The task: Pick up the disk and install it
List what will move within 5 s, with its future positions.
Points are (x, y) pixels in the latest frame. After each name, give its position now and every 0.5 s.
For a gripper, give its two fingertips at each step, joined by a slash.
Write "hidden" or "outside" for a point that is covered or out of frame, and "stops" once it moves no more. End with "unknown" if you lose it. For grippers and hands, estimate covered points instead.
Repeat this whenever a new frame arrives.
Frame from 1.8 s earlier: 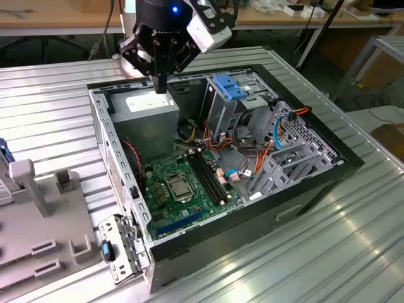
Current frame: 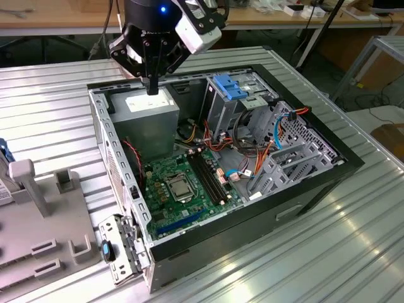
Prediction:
gripper: (151, 92)/(150, 92) (147, 93)/(146, 93) (143, 93)/(143, 93) (138, 94)/(138, 94) (131, 95)/(131, 95) (122, 97)/(121, 97) (116, 98)/(115, 98) (108, 99)/(108, 99) (99, 101)/(99, 101) (93, 102)/(92, 102) (84, 104)/(84, 104)

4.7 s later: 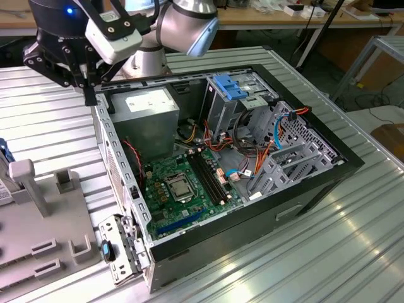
gripper: (90, 103)/(89, 103) (80, 104)/(80, 104) (62, 107)/(61, 108) (50, 109)/(49, 109) (33, 112)/(32, 112) (15, 114)/(15, 114) outside outside outside outside outside

